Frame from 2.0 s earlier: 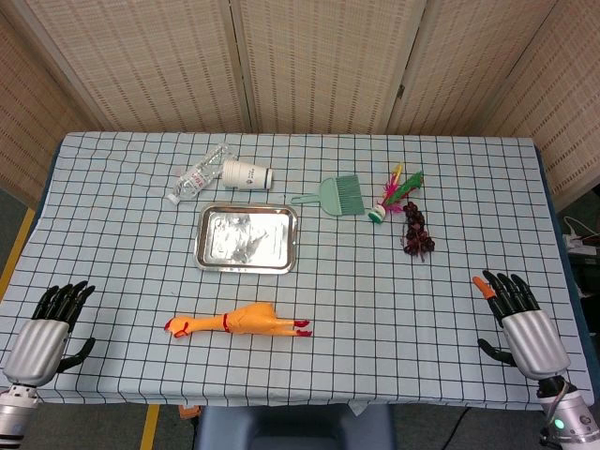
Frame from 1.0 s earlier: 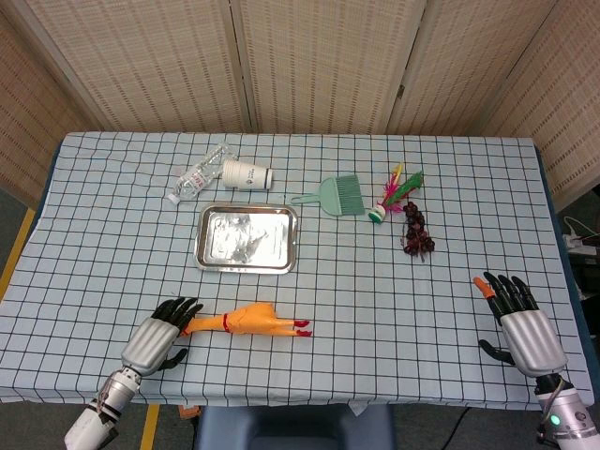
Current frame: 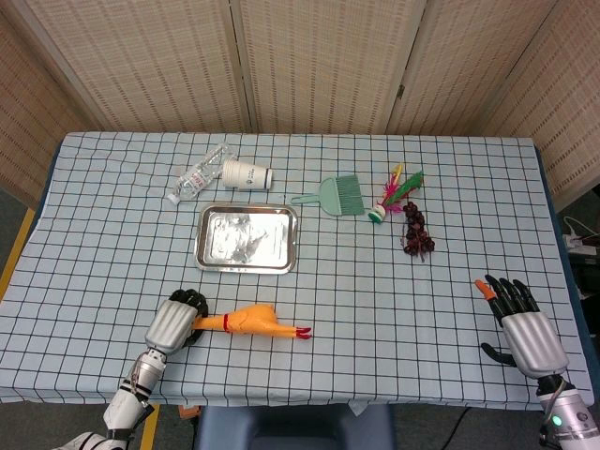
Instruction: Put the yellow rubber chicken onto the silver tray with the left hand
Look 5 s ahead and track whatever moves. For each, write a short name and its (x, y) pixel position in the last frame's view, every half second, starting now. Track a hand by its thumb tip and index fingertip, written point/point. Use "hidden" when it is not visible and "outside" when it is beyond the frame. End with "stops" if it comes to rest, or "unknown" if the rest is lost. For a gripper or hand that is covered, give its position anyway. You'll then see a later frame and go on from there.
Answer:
yellow rubber chicken: (242, 323) (245, 323) (248, 325) (254, 327) (267, 328) (269, 325) (268, 324) (269, 327) (271, 335) (272, 337) (274, 333)
left robot hand: (200, 331)/(205, 313) (202, 332)/(206, 314) (203, 333)/(207, 317) (206, 335)/(210, 319) (217, 335)/(222, 318) (220, 333)/(225, 316) (221, 335)/(226, 318) stops
right robot hand: (482, 345)/(476, 281) (478, 349)/(472, 285) (451, 354)/(439, 290) (405, 351)/(389, 287) (324, 354)/(302, 291) (288, 347)/(271, 285) (280, 337)/(271, 304) (284, 343)/(269, 303) (292, 361)/(266, 301) (293, 359)/(268, 298) (285, 344)/(273, 314)

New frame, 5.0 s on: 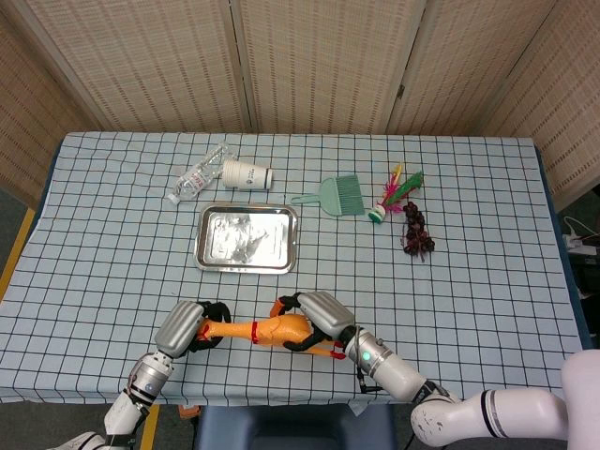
yellow rubber chicken: (274, 333) (274, 333) (271, 336) (275, 309) (281, 260) (271, 230) (270, 241) (268, 245) (265, 249) stops
left robot hand: (221, 337)/(228, 321) (219, 333)/(227, 316) (216, 327)/(226, 309) (222, 303)/(229, 285) (229, 259)/(233, 242) (224, 233)/(226, 217) (222, 240)/(227, 216) (221, 244)/(226, 196) (219, 253)/(229, 209) (224, 259)/(233, 217) (223, 259)/(234, 218)
right robot hand: (285, 344)/(273, 314) (291, 348)/(274, 307) (309, 358)/(282, 294) (347, 343)/(325, 275) (388, 334)/(369, 265) (398, 332)/(379, 266) (397, 335)/(379, 267) (402, 339)/(382, 270) (406, 341)/(388, 271) (410, 340)/(393, 270) (412, 342)/(395, 271)

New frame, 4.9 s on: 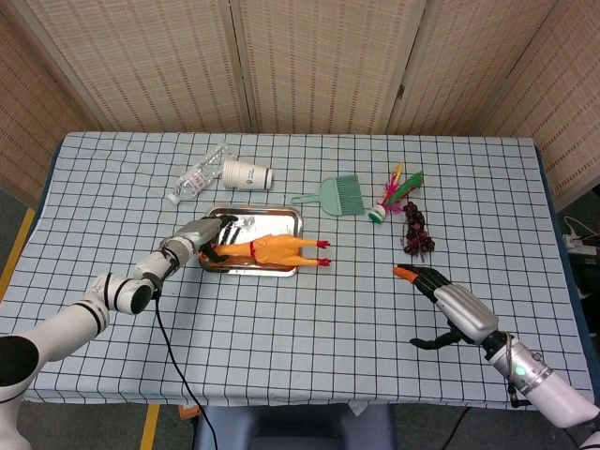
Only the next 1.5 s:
left robot hand: (226, 258)/(237, 218) (210, 263)/(222, 217) (174, 295)/(184, 246) (133, 338)/(142, 291)
right robot hand: (411, 341)/(394, 270) (417, 344)/(399, 275) (433, 346)/(419, 282) (452, 347)/(444, 288)

